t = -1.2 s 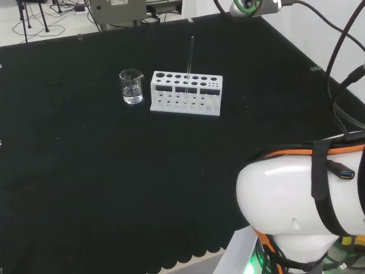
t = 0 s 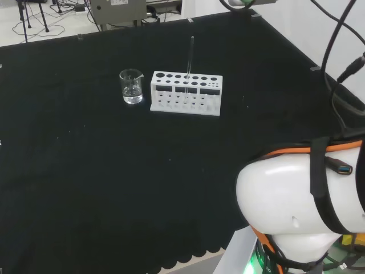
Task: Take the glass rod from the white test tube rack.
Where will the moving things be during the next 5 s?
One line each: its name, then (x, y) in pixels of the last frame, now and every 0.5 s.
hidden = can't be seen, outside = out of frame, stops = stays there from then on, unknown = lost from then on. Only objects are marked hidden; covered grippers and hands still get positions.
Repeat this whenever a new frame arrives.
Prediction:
robot's hand: outside outside outside outside outside outside (166, 6) (167, 23) (172, 33) (170, 42) (170, 46)

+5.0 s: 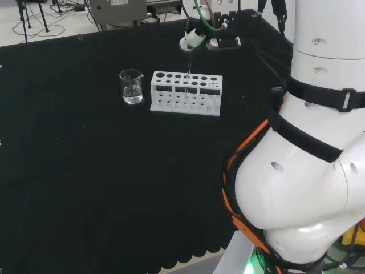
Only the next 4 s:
clear glass rod: (189, 70) (189, 70) (189, 70) (189, 70) (188, 70) (188, 70) (188, 63) (181, 47) (178, 44)
robot's hand: (170, 46) (171, 47) (170, 50) (169, 49) (179, 50) (171, 52) (169, 46) (157, 23) (153, 19)

